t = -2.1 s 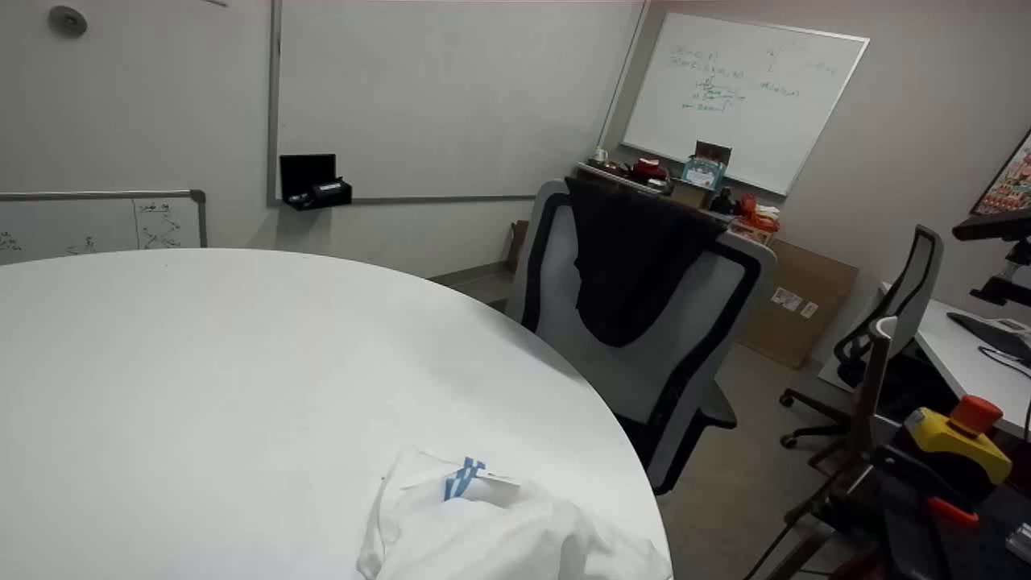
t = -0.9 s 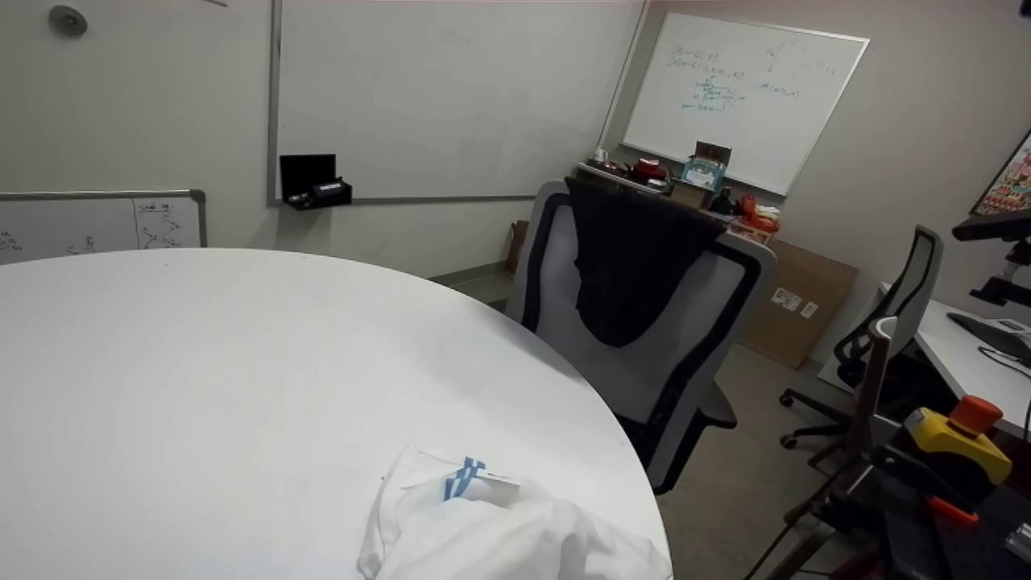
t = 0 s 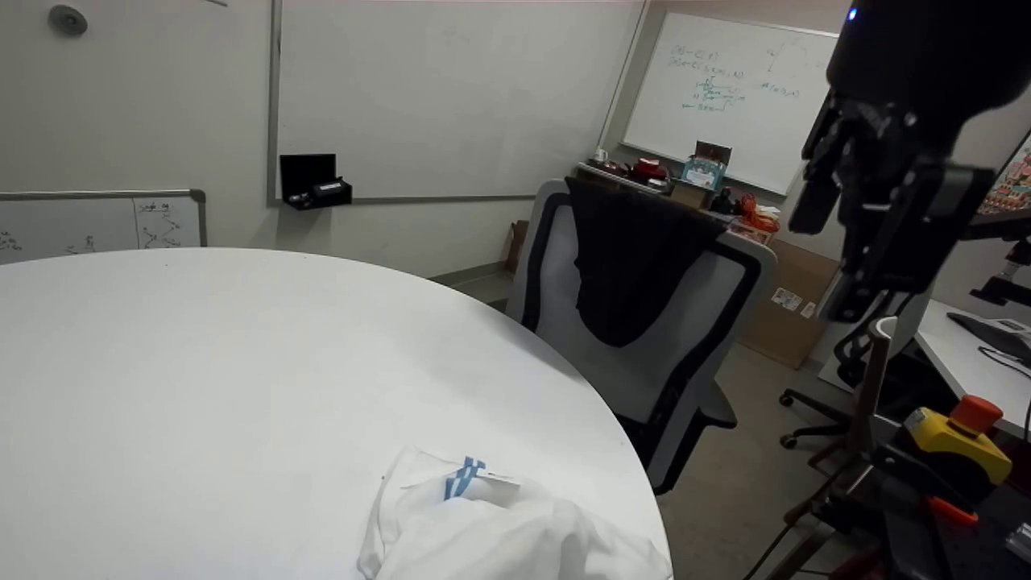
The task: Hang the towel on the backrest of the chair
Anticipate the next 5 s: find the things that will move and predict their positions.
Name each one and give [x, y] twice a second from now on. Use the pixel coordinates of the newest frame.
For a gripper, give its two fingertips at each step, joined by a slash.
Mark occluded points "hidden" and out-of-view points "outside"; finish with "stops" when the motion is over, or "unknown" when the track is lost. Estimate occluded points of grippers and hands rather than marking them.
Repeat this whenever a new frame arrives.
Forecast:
white towel with blue stripes: [509, 538] [509, 538] [509, 538] [509, 538] [509, 538] [509, 538] [509, 538] [509, 538] [513, 532] [543, 482] [588, 405]
gripper: [799, 229]/[826, 310] [751, 308]/[767, 395] [749, 315]/[763, 403] [702, 346]/[712, 438] [640, 414]/[657, 507] [575, 448]/[603, 534] [549, 488]/[581, 575] [554, 519]/[568, 557] [558, 513]/[559, 517] [567, 427]/[568, 431] [620, 299]/[621, 303]

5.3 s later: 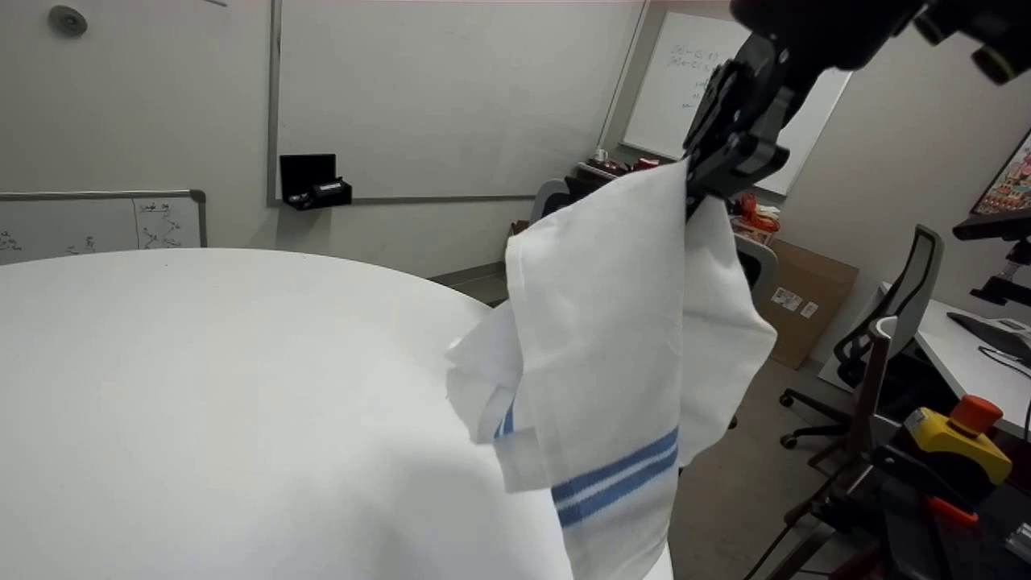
white towel with blue stripes: [612, 364] [671, 291] [725, 219] [750, 164] [741, 156] [731, 148] [715, 148] [678, 218] [678, 221] [683, 216] [688, 211]
gripper: [662, 218]/[662, 221] [734, 129]/[733, 131] [768, 123]/[766, 125] [800, 69]/[798, 70] [816, 15]/[814, 17] [812, 28]/[810, 30] [755, 78]/[753, 79] [699, 160]/[697, 161] [704, 175]/[702, 176] [721, 159]/[720, 160] [732, 157]/[727, 160]

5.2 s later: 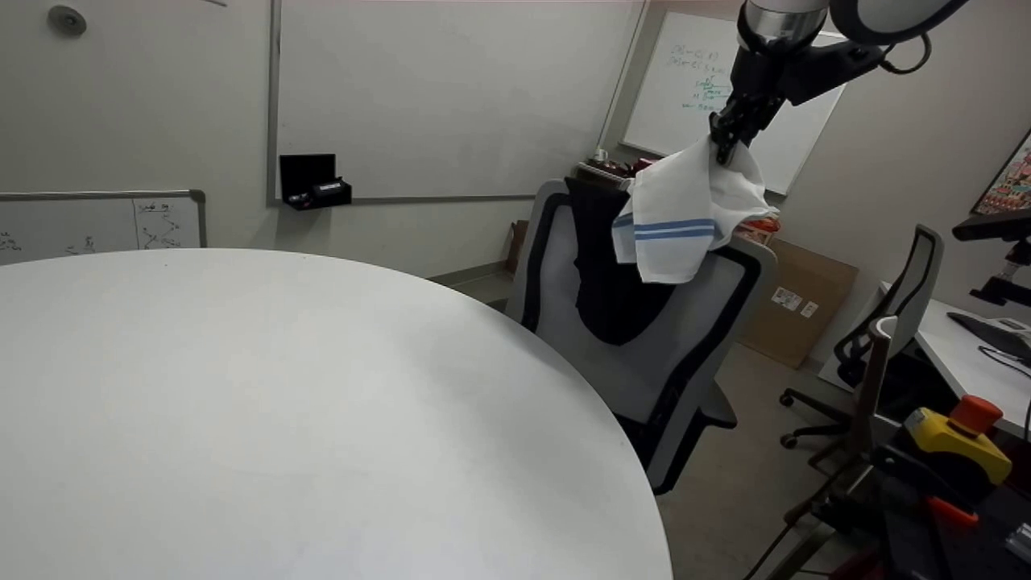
gripper: [736, 155]/[721, 162] [731, 141]/[695, 158] [703, 148]/[664, 164] [713, 168]/[694, 177] [723, 159]/[722, 159] [740, 161]/[739, 161] [750, 164]/[750, 165] [748, 184]/[748, 184] [742, 202]/[741, 202] [731, 220]/[730, 220] [731, 226]/[731, 227]

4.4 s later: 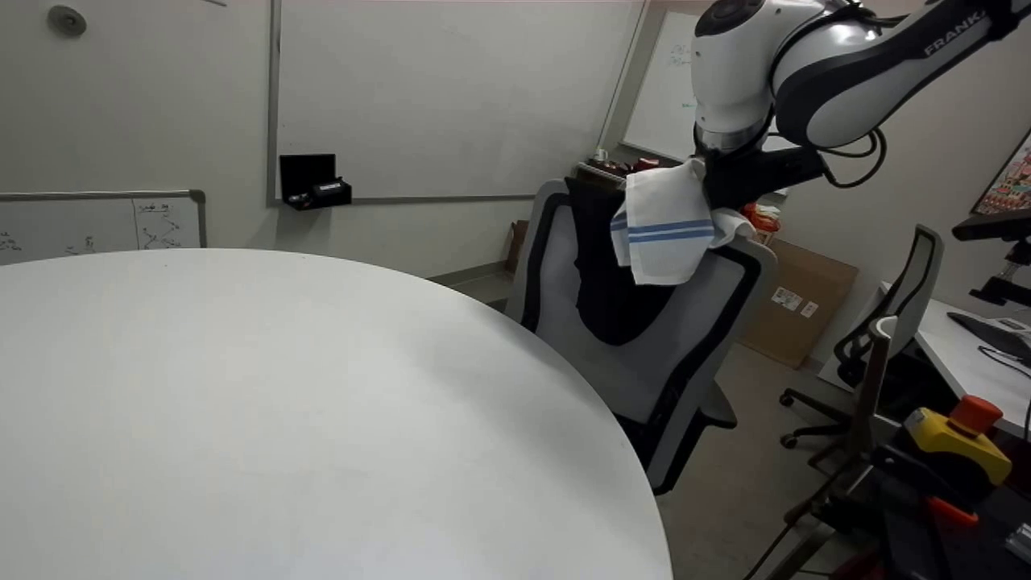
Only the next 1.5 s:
gripper: [732, 219]/[732, 219] [730, 223]/[730, 224] [732, 235]/[732, 235] [732, 193]/[731, 193]

